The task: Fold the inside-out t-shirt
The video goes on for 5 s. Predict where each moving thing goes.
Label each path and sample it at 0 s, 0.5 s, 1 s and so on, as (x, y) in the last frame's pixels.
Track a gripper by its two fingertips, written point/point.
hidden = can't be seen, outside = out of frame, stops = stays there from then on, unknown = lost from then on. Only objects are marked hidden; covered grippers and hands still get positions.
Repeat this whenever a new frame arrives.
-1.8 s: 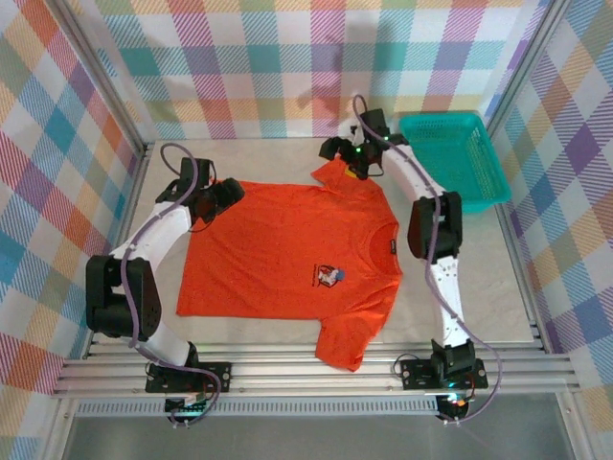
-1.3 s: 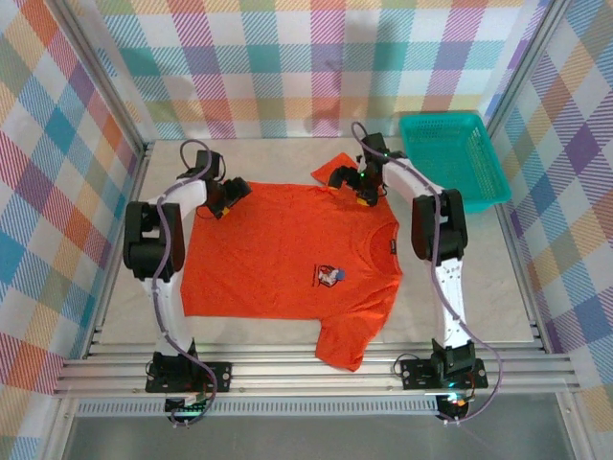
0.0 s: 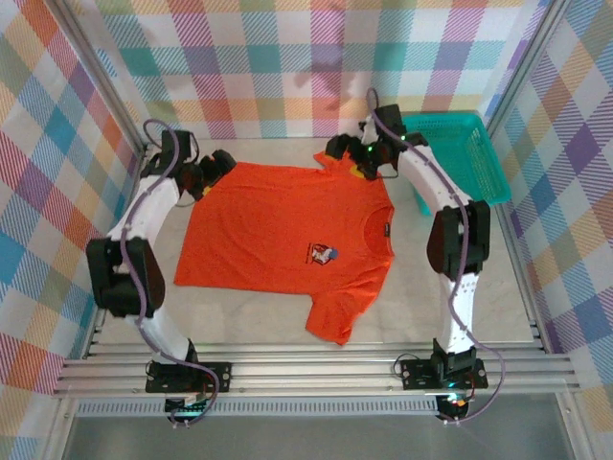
orange t-shirt: (291, 233) (292, 232) (298, 225) (302, 221) stops
robot's left gripper: (211, 186)/(232, 167) (216, 239)/(237, 221) (215, 234)/(236, 215) (189, 243)/(204, 230) (189, 273)/(200, 260) (188, 278)/(199, 265) (184, 280)/(195, 267) (189, 281)/(197, 272) (192, 272)/(192, 272) stops
robot's right gripper: (328, 155)/(351, 170) (342, 213)/(367, 226) (356, 192)/(381, 205) (351, 220)/(380, 229) (365, 259)/(394, 270) (360, 263)/(388, 273) (359, 266)/(387, 276) (361, 263)/(391, 273) (357, 269)/(379, 274) (365, 289)/(393, 296) (399, 259)/(423, 279)

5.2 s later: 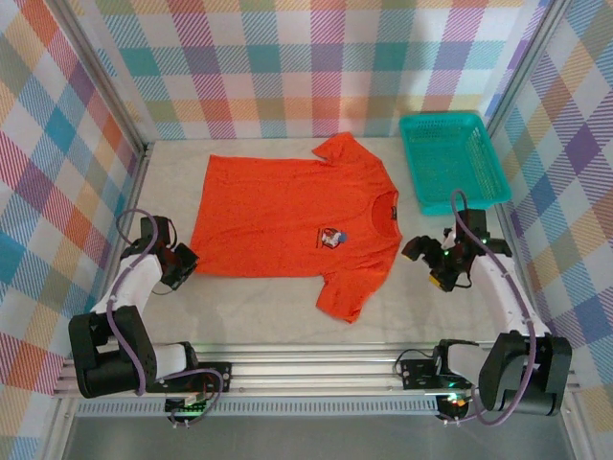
orange t-shirt: (302, 221) (302, 221) (302, 221) (302, 221) (302, 221) (302, 221) (302, 215) (300, 201) (294, 201) (287, 211) (292, 227)
robot's left gripper: (190, 269)/(191, 269) (191, 269)/(191, 269) (192, 269)/(192, 269) (192, 269)/(192, 269) (192, 270)/(192, 270) (191, 270)/(192, 270) (190, 268)/(190, 268) (183, 213)/(183, 213) (128, 131)/(129, 131) (74, 116)/(74, 116) (156, 131)/(156, 131)
robot's right gripper: (406, 256)/(428, 277) (373, 289)/(386, 296) (352, 310)/(366, 314) (350, 311)/(363, 316) (348, 312)/(361, 316) (340, 307)/(353, 311) (347, 302)/(347, 302) (365, 199)/(365, 200) (416, 135)/(416, 135) (486, 93)/(486, 93) (394, 74)/(395, 74)

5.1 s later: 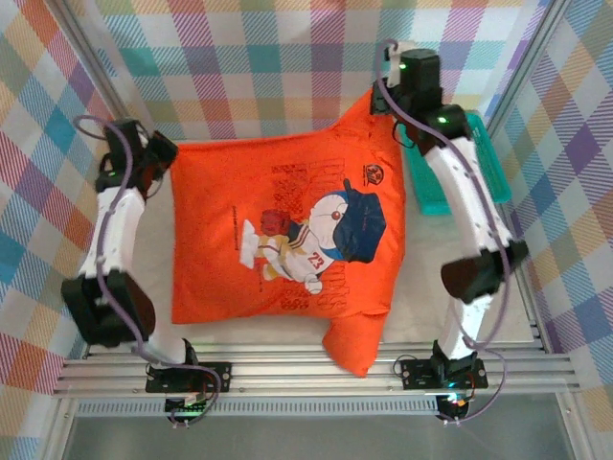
orange t-shirt: (293, 230) (305, 225) (308, 222) (308, 221) (307, 222) (306, 224) (306, 224) (307, 223) (306, 229) (302, 238) (302, 236)
robot's left gripper: (172, 146)/(172, 146) (216, 168)/(219, 164) (208, 161)/(230, 141) (237, 233)/(258, 213) (218, 260)/(243, 240) (194, 270)/(206, 260) (195, 294)/(207, 283) (203, 291)/(203, 291) (185, 271)/(185, 271) (188, 266)/(188, 265) (193, 252)/(193, 252)
robot's right gripper: (384, 84)/(384, 84) (362, 138)/(365, 138) (359, 119)/(380, 124) (349, 226)/(368, 234) (370, 272)/(390, 282) (376, 286)/(391, 292) (362, 312)/(379, 318) (370, 313)/(370, 313) (385, 302)/(385, 302) (375, 257)/(375, 257) (363, 212)/(363, 212)

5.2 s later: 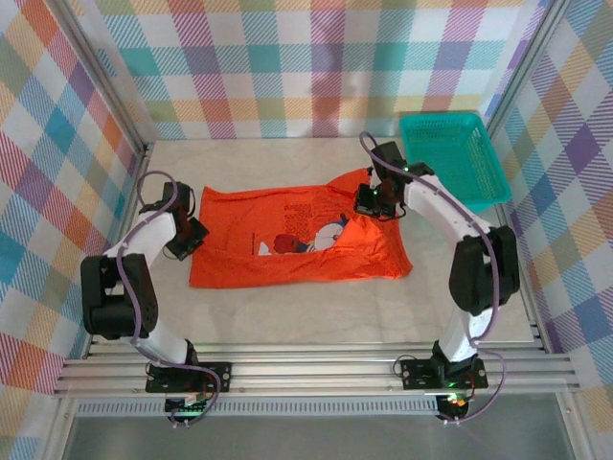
robot's left gripper: (194, 247)/(194, 247) (179, 233)/(200, 218) (235, 251)/(255, 238) (237, 251)/(256, 238) (234, 249)/(253, 237) (236, 245)/(256, 232) (241, 235)/(260, 223) (241, 236)/(260, 223) (238, 235)/(259, 223) (233, 238)/(254, 225) (223, 258)/(245, 243)
robot's right gripper: (360, 211)/(361, 211) (348, 190)/(362, 195) (360, 248)/(368, 252) (354, 245)/(360, 248) (352, 227)/(352, 227) (326, 200)/(339, 206) (340, 217)/(357, 222) (334, 214)/(351, 220) (326, 213)/(347, 219) (345, 232)/(371, 238) (353, 251)/(379, 259)

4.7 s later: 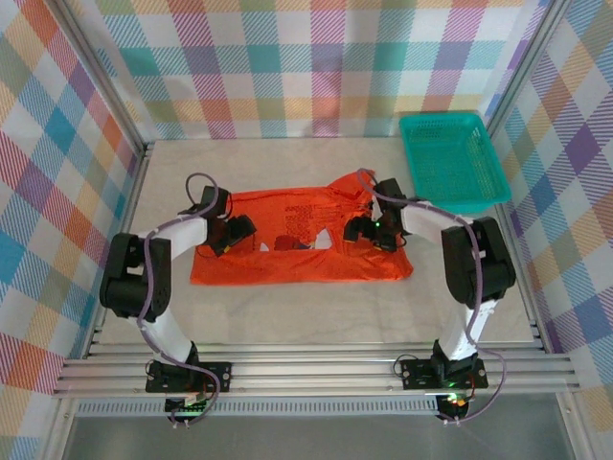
orange t-shirt: (302, 236) (305, 247) (306, 248) (306, 248) (306, 247) (306, 245) (305, 250) (305, 255) (305, 260) stops
robot's left gripper: (230, 247)/(250, 233) (219, 216)/(239, 203) (209, 211)/(223, 200) (209, 209)/(223, 198) (213, 201)/(216, 199) (212, 197)/(212, 197) (203, 196)/(204, 195) (204, 228)/(204, 228) (202, 249)/(205, 247) (199, 234)/(219, 224) (228, 243)/(245, 232)
robot's right gripper: (348, 240)/(374, 247) (353, 221)/(375, 227) (368, 178)/(378, 182) (368, 184)/(378, 187) (371, 180)/(372, 180) (370, 164)/(370, 164) (380, 178)/(380, 178) (385, 235)/(386, 236) (388, 264)/(388, 264) (384, 255)/(396, 261) (368, 228)/(379, 234)

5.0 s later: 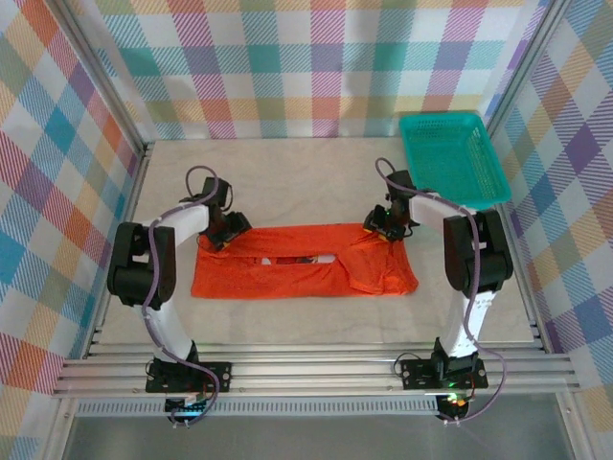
orange t-shirt: (305, 261) (301, 260) (300, 260) (298, 260) (313, 258) (310, 257) (289, 257) (280, 258) (280, 259) (285, 260) (288, 262)
robot's left gripper: (228, 243)/(244, 231) (206, 237)/(224, 225) (203, 230)/(223, 218) (204, 232)/(223, 221) (210, 234)/(229, 223) (227, 231)/(245, 220) (209, 232)/(226, 219) (206, 239)/(222, 225) (228, 240)/(244, 226) (246, 233)/(262, 222) (269, 200)/(288, 190)
robot's right gripper: (368, 228)/(379, 235) (375, 219)/(396, 230) (379, 239)/(403, 247) (373, 250)/(384, 252) (388, 251)/(388, 251) (382, 230)/(382, 230) (293, 224)/(293, 224) (234, 233)/(253, 232) (301, 221)/(309, 222) (318, 252)/(322, 253) (317, 264)/(323, 265)

